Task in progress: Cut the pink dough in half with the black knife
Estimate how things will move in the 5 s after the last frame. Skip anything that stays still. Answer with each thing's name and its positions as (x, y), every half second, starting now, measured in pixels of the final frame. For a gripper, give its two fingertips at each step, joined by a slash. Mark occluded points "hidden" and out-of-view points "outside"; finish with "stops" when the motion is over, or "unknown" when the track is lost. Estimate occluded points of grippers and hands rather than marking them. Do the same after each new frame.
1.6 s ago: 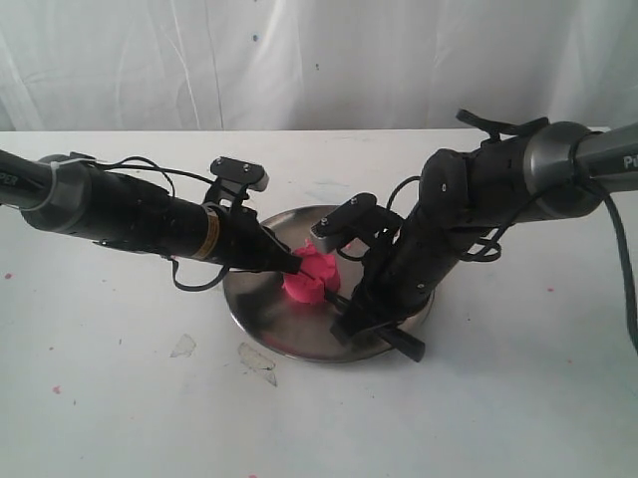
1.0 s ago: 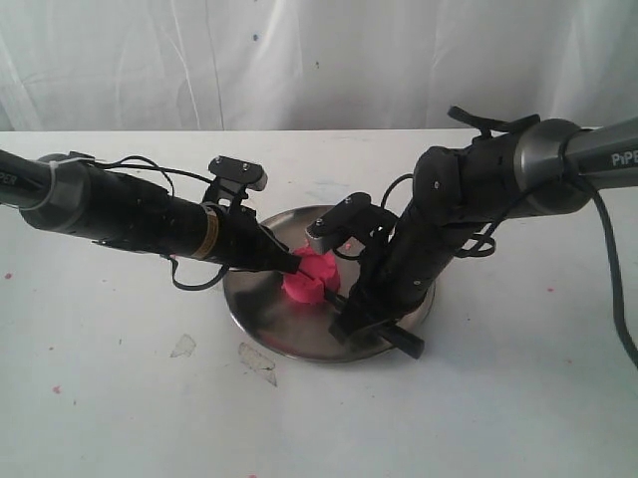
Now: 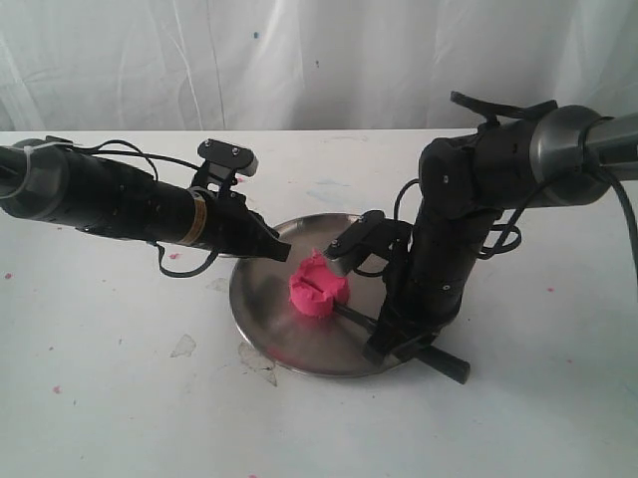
black knife: (391, 334) (389, 298) (386, 263) (390, 239) (410, 262) (414, 294) (404, 298) stops
robot's left gripper: (276, 242)/(279, 242) (276, 242)/(279, 242) (276, 244)/(278, 245) (240, 155)/(243, 155) (219, 111)/(222, 111) (218, 116)/(221, 115) (209, 137)/(212, 136) (213, 123)/(216, 123) (223, 65)/(226, 65) stops
robot's right gripper: (397, 358)/(406, 348) (391, 356)/(400, 345) (401, 335)/(411, 325) (389, 267)/(403, 263) (399, 281)/(414, 288) (401, 310)/(415, 317) (392, 313)/(407, 321) (397, 243)/(435, 259) (510, 109)/(510, 109) (597, 82)/(597, 82) (605, 74)/(605, 74)

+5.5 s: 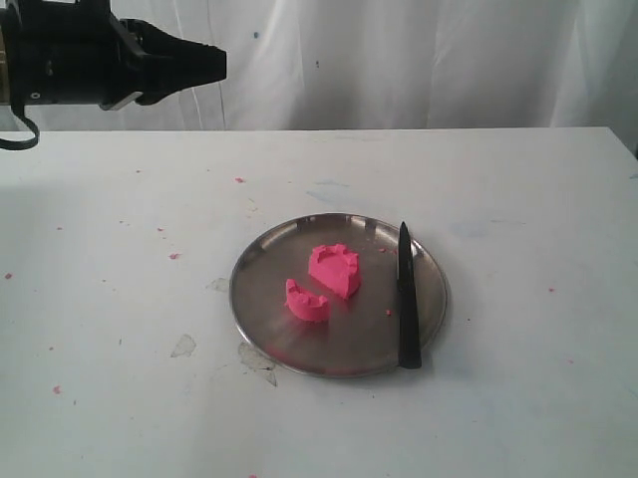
robot's left gripper: (225, 70)/(227, 69) (225, 71)/(228, 71) (226, 74)/(228, 74) (225, 77)/(228, 77) (225, 78)/(228, 78) outside outside outside outside outside outside

